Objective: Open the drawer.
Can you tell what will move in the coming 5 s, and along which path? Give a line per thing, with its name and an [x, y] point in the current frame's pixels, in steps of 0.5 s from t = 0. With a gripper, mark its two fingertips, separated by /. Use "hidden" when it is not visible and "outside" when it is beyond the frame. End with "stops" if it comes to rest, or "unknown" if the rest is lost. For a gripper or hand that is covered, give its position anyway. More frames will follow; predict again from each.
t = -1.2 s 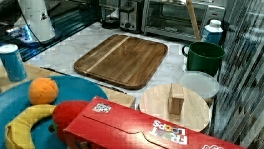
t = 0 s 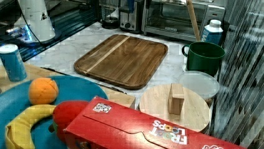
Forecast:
wooden drawer with black handle: [74, 87] [74, 87] [74, 87] [74, 87] [74, 87] [74, 87] [74, 87] [74, 87] [76, 86] [77, 85] [92, 73]
robot gripper: [117, 8]/[131, 12] [110, 26]/[125, 23] [104, 43]/[119, 35] [101, 54]/[117, 45] [98, 65]/[115, 56] [91, 74]/[108, 65] [80, 81]/[98, 73] [72, 87]/[91, 79] [77, 86]/[96, 79] [82, 85]/[102, 79] [106, 70]/[122, 66]

